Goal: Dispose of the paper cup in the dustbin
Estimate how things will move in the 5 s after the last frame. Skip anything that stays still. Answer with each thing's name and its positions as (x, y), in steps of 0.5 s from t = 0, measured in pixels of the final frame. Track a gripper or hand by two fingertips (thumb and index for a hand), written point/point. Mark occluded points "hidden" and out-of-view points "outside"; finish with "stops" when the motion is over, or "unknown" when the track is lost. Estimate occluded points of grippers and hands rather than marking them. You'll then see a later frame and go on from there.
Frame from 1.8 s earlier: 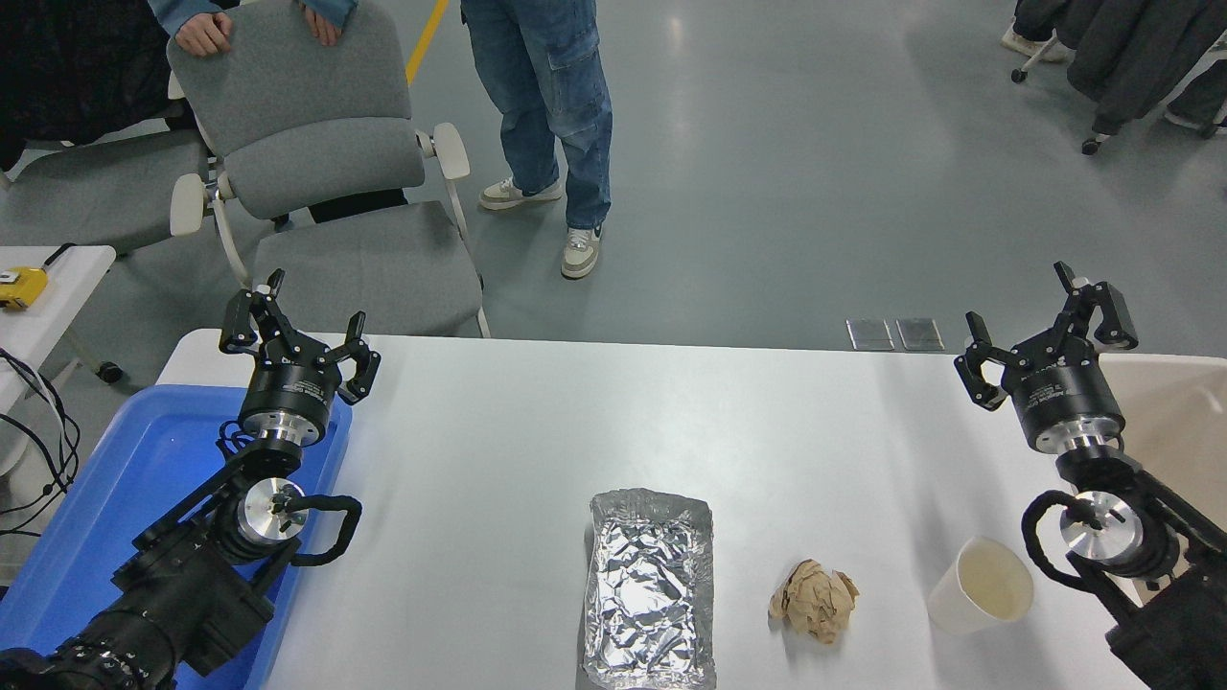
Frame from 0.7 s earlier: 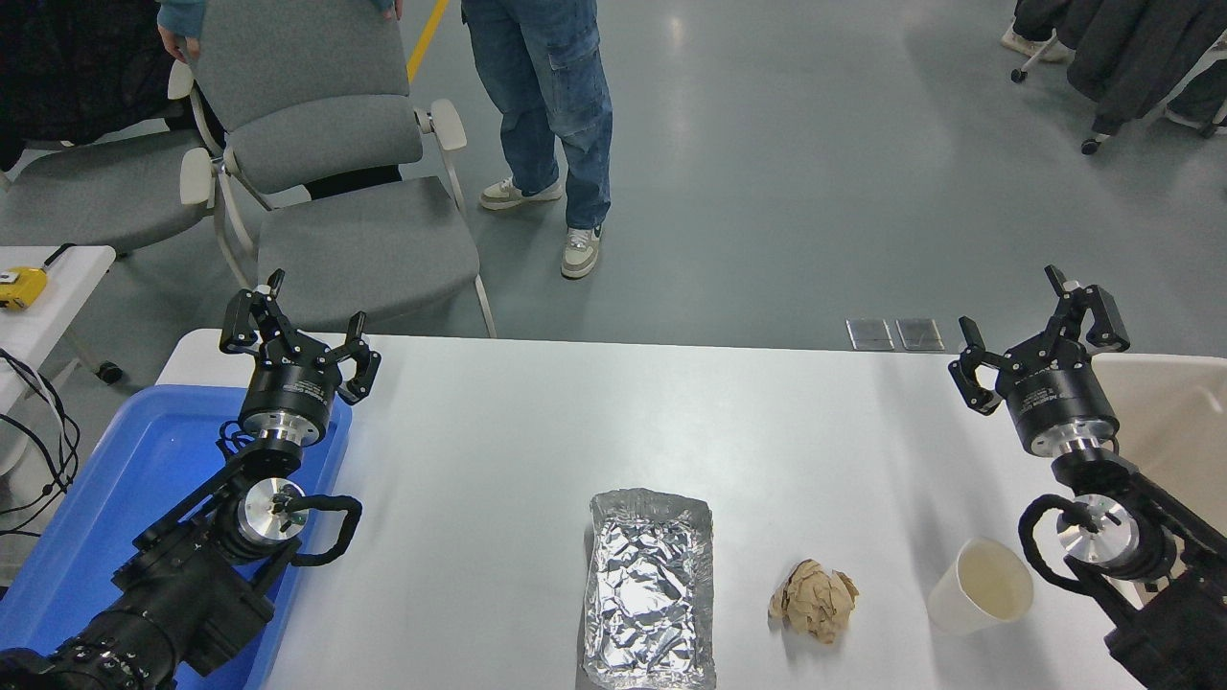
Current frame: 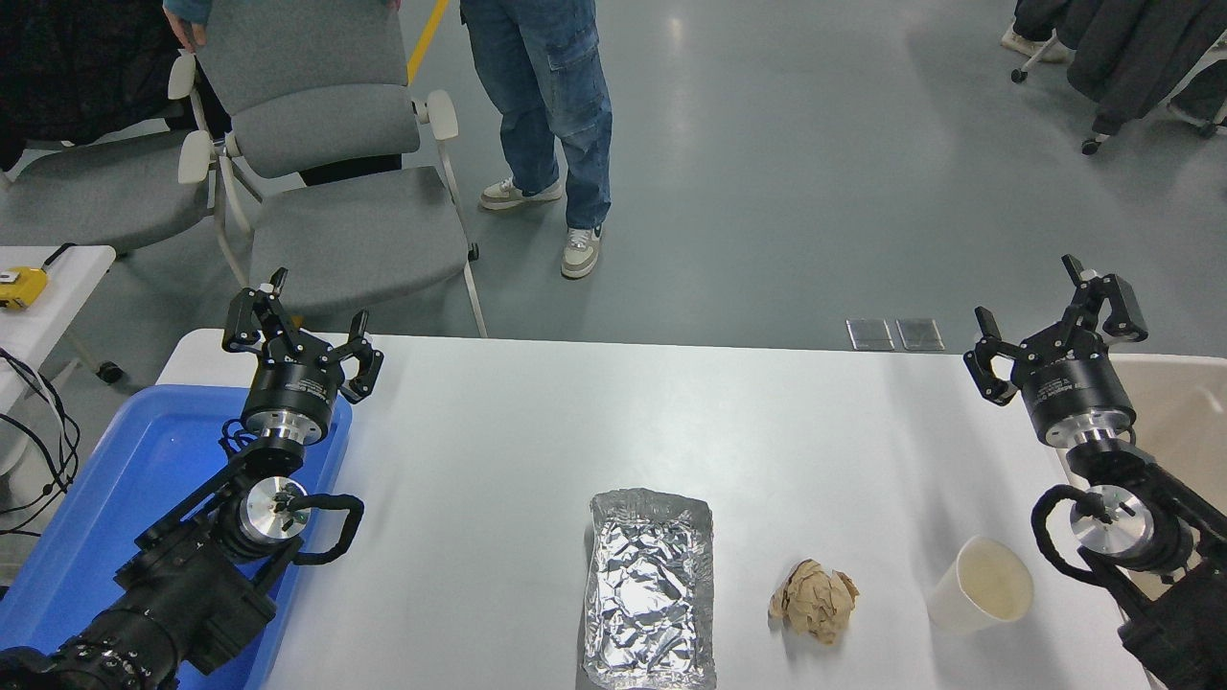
white paper cup: (980, 586) (980, 586) (980, 586) (980, 586) (980, 586) (980, 586) (980, 586) (980, 586) (981, 586) (988, 581) (1009, 545)
robot's right gripper: (1073, 253)/(990, 300) (1088, 227)/(1011, 286) (1108, 204)/(1055, 282) (1049, 288)/(1050, 353) (985, 418)/(1038, 429) (963, 552)/(1024, 523) (980, 576)/(1042, 544) (974, 575)/(1023, 550) (989, 577)/(1003, 569) (1000, 569)/(1000, 569) (1022, 530)/(1022, 530)

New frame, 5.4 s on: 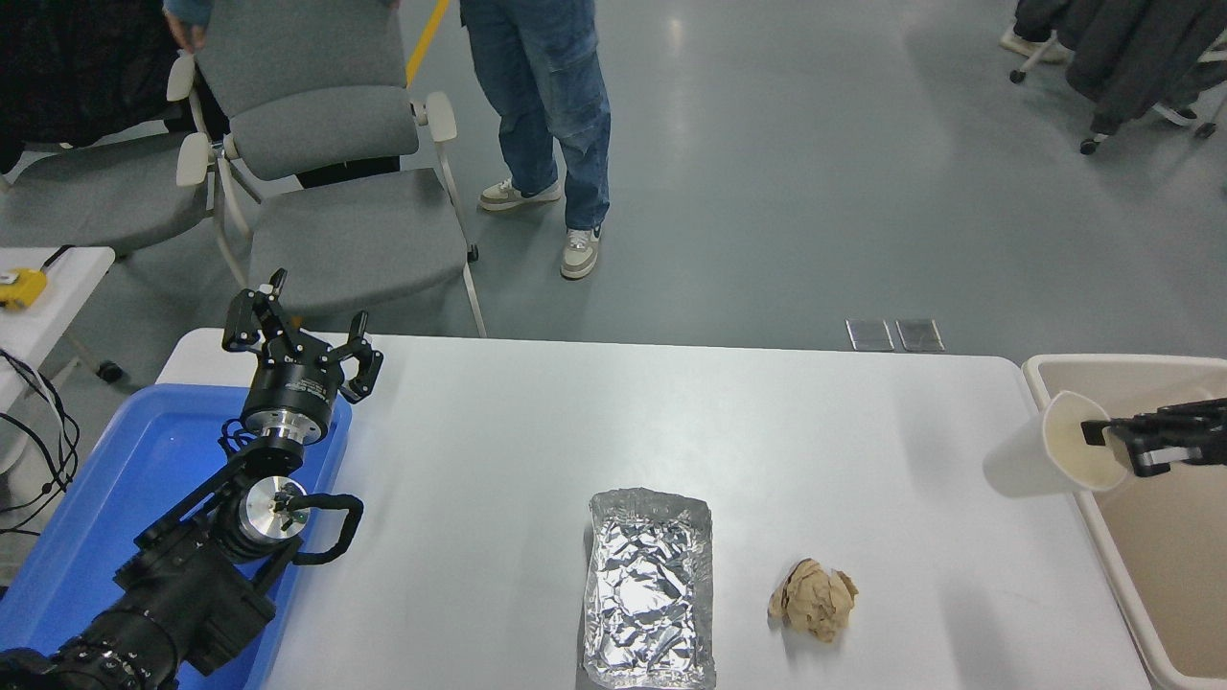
white paper cup: (1058, 447) (1126, 380) (1178, 375) (1192, 419) (1212, 449) (1222, 476) hidden hidden hidden hidden hidden
second person's hand: outside outside (6, 128)/(17, 157) (27, 158)/(31, 184) (42, 190)/(39, 219) (49, 207)/(37, 234) (24, 195)/(48, 243) (12, 164)/(42, 198) outside outside outside
robot's right gripper: (1077, 424)/(1077, 424) (1146, 361)/(1146, 361) (1223, 356)/(1223, 356) outside outside outside outside outside outside (1181, 259)/(1122, 324) (1063, 271)/(996, 323)

